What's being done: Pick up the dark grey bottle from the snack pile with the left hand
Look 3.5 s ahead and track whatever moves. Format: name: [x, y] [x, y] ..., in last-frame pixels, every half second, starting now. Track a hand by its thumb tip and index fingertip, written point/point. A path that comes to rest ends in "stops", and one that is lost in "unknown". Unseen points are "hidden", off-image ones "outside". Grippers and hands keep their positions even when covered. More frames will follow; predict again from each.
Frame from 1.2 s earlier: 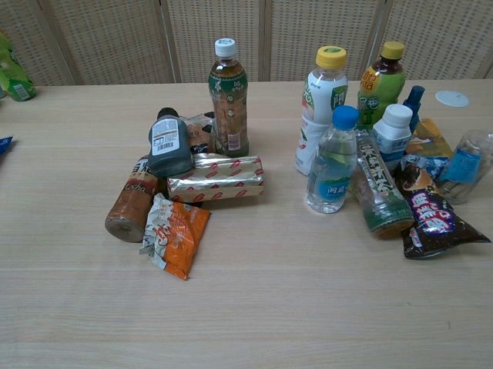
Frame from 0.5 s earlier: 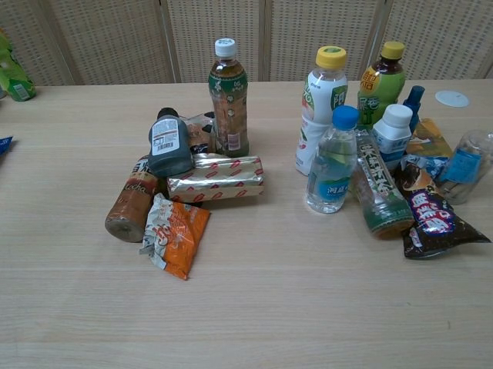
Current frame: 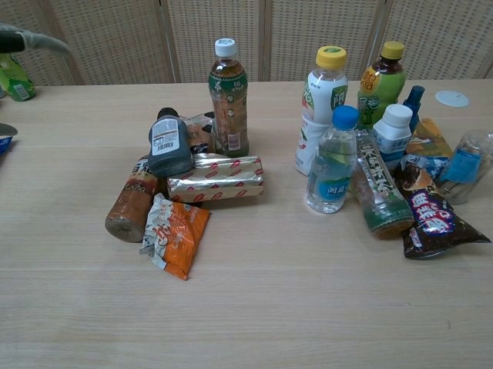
dark grey bottle: [169, 145] [169, 145] [169, 145] [169, 146] [159, 135] [127, 89] [94, 38] hidden
orange and white snack bag: [175, 234] [175, 234] [175, 234] [175, 236] [182, 239] [189, 241] stops
left robot hand: [16, 131]/[70, 52] [77, 144]/[132, 81] [122, 153]/[178, 101] [145, 160]/[191, 122] [143, 151]/[178, 121] [114, 109]/[142, 74] [80, 62]/[106, 20] outside

